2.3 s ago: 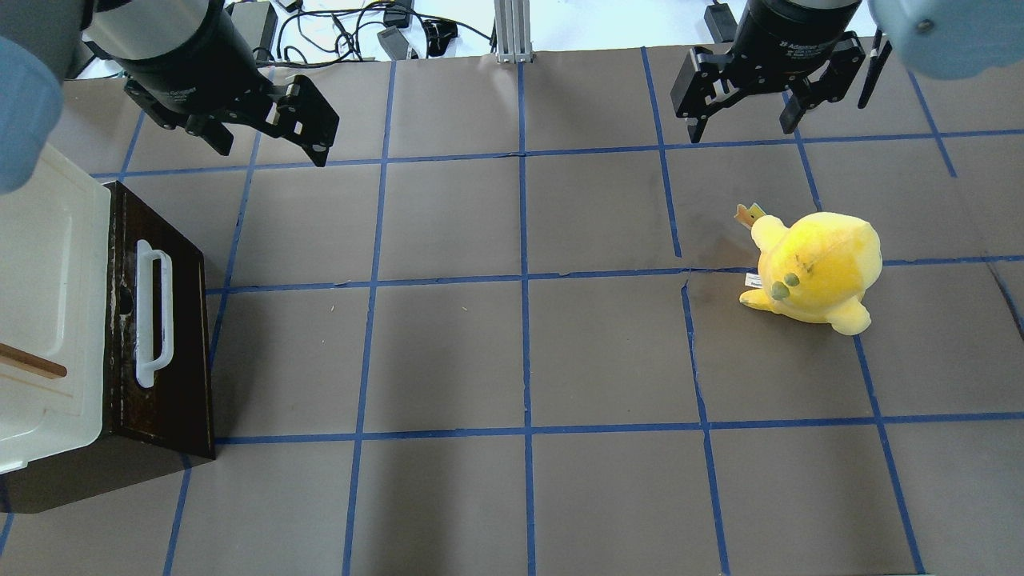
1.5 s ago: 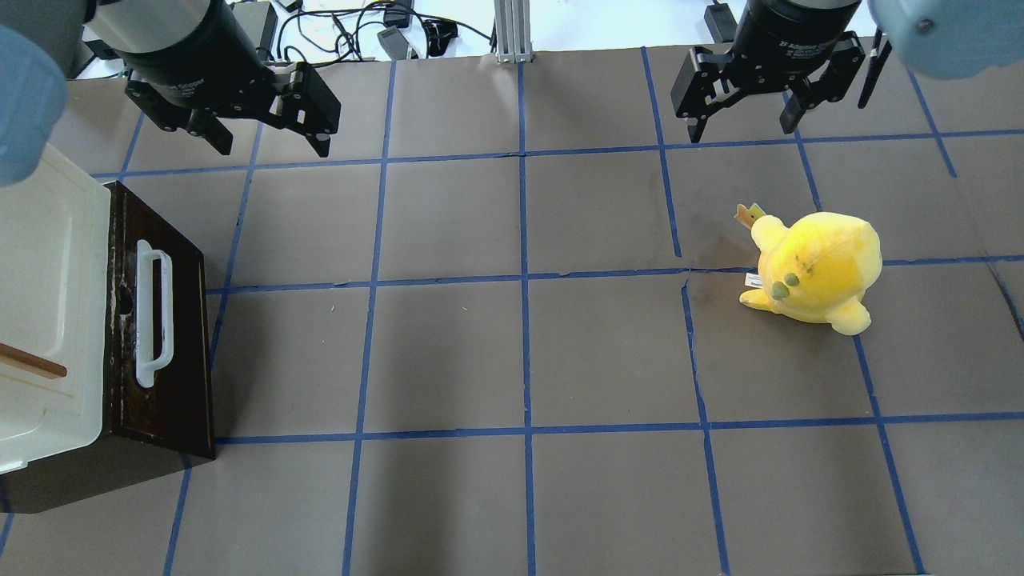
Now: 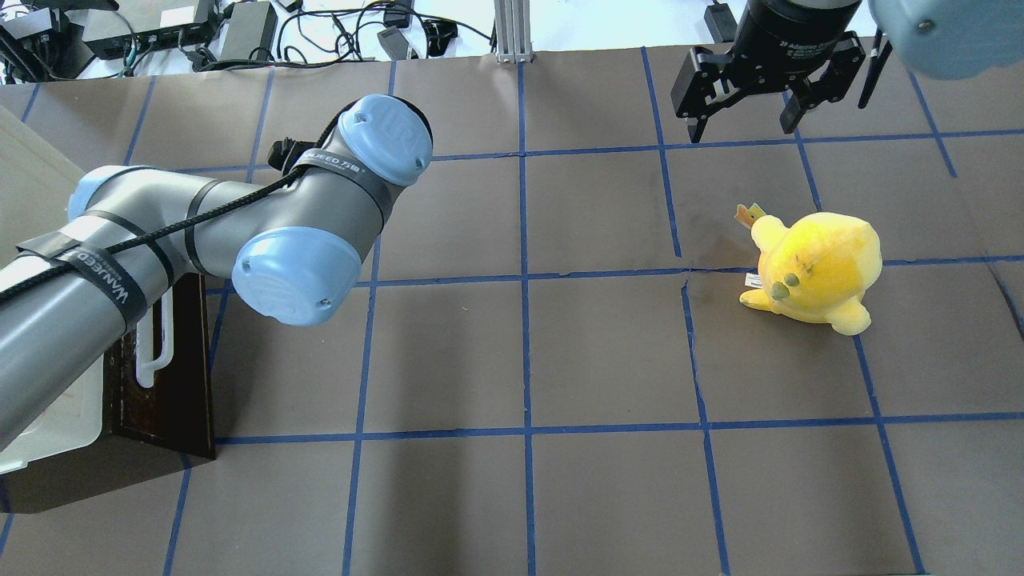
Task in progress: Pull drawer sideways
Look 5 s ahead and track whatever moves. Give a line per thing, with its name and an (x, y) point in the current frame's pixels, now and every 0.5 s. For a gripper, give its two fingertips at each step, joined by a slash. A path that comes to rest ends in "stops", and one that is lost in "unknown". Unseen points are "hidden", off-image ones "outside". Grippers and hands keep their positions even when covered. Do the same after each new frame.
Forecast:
robot's left gripper: (214, 266)/(287, 286) (176, 267)/(240, 297) (154, 264)/(210, 302) (145, 267)/(194, 302) (131, 269)/(181, 305) (134, 272)/(179, 306) (137, 277)/(174, 305) (141, 282)/(169, 304) (144, 286)/(168, 303) stops

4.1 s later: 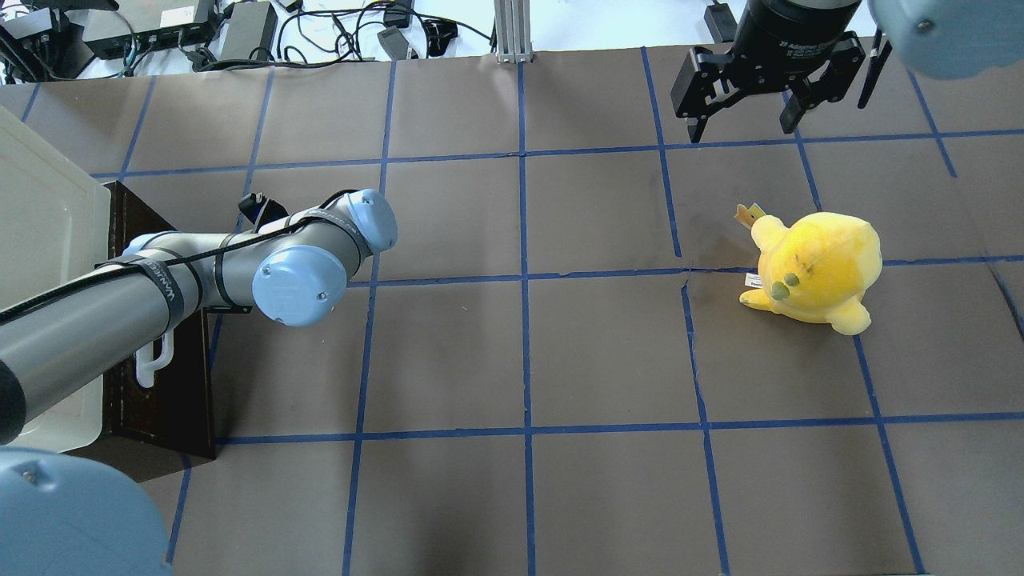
dark wooden drawer with white handle: (99, 318) (101, 318) (103, 317) (112, 316) (128, 316) (147, 314) (159, 313) stops
robot's left gripper: (145, 287)/(167, 303) (148, 289)/(164, 301) (150, 287)/(166, 299) (159, 286)/(174, 298) (176, 279)/(191, 291) (202, 277)/(217, 289) (223, 276)/(238, 287) (236, 273)/(250, 284) (234, 268)/(253, 283) (222, 265)/(249, 287) (213, 270)/(238, 289)

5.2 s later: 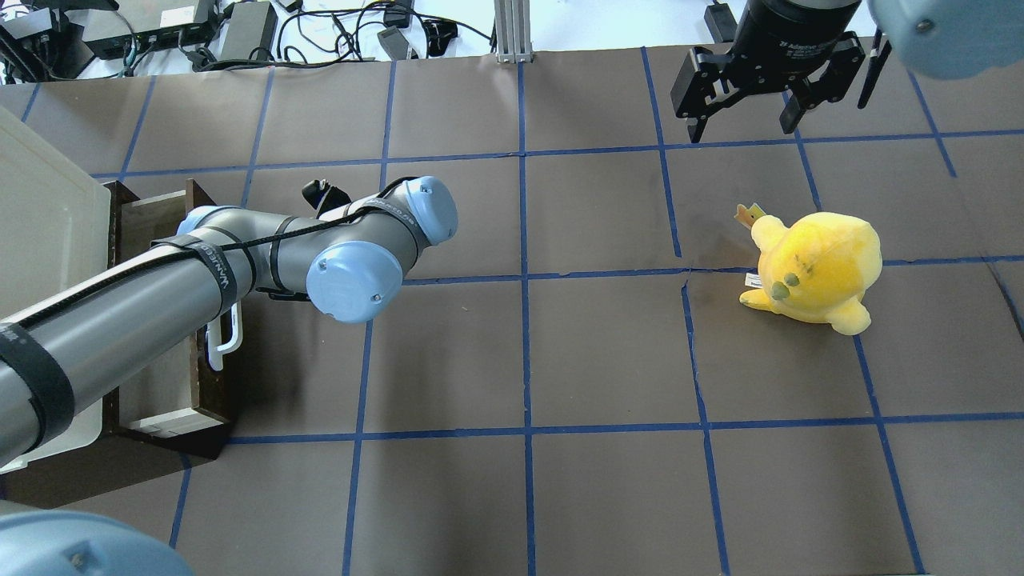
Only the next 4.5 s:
robot's left gripper: (214, 272)/(236, 289) (219, 274)/(234, 286) (229, 273)/(245, 285) (238, 271)/(254, 284) (291, 254)/(319, 273) (362, 214)/(429, 237) (320, 185)/(403, 194) (243, 181)/(330, 182) (237, 163)/(323, 163) (238, 166)/(324, 167)

